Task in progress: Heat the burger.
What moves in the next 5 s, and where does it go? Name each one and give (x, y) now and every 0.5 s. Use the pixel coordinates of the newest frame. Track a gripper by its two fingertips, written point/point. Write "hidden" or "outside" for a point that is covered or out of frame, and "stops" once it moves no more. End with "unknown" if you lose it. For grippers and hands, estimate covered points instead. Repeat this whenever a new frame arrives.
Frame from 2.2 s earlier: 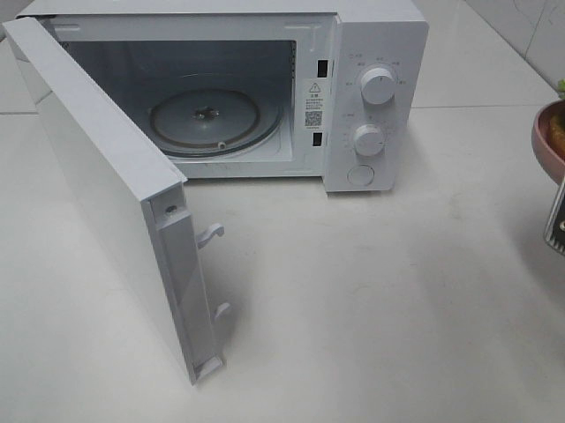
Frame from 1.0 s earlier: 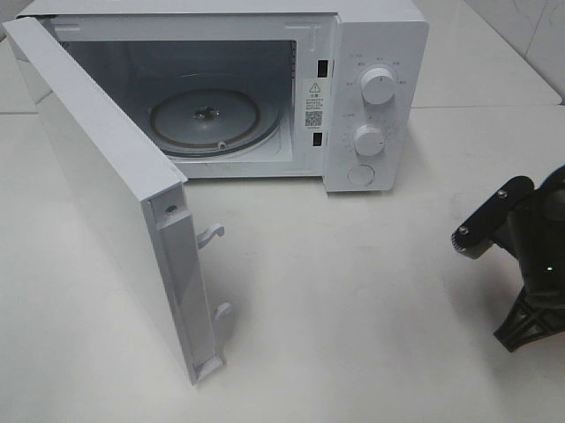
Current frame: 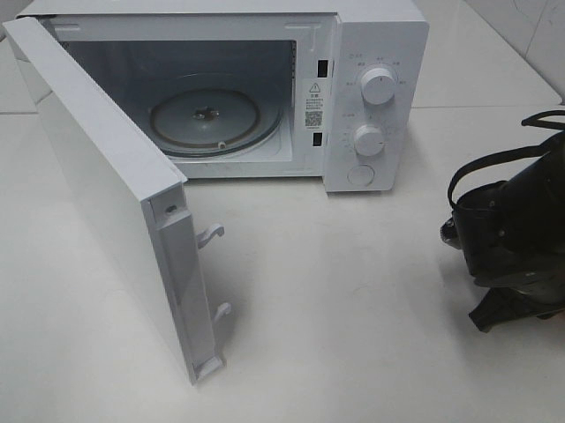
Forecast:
right gripper: (549, 303)/(560, 287) (542, 300)/(560, 282) (535, 293)/(559, 279) (525, 271)/(557, 280) (545, 258)/(561, 279) outside outside outside outside outside outside

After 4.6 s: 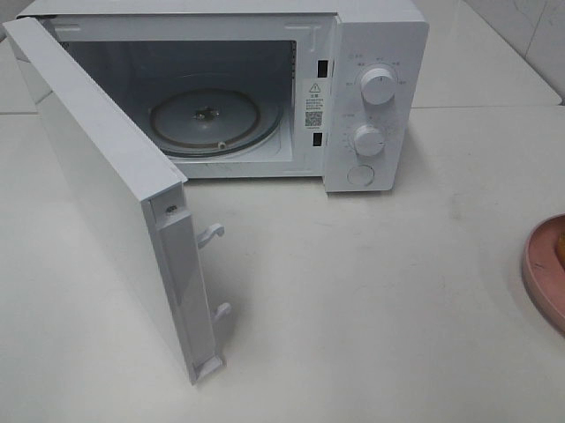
white microwave door: (124, 192) (124, 192) (124, 192) (124, 192) (124, 192) (145, 164) (166, 135) (184, 112) (184, 107) stops
left gripper: outside outside outside outside outside outside outside (256, 120)/(253, 111) (300, 112)/(298, 103) (296, 123)/(294, 113) (245, 236)/(252, 225)

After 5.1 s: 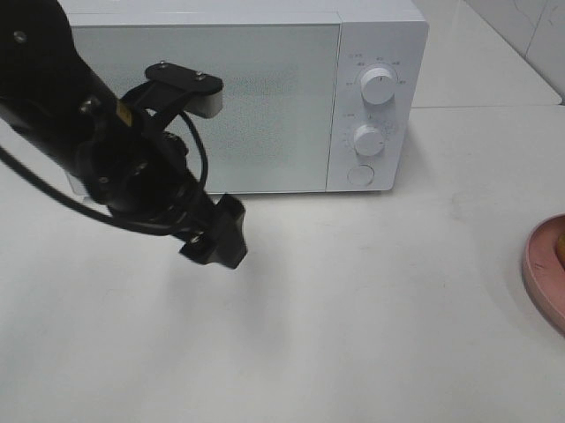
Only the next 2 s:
left gripper: (233, 263)/(242, 252) (53, 256)/(62, 242) outside outside outside

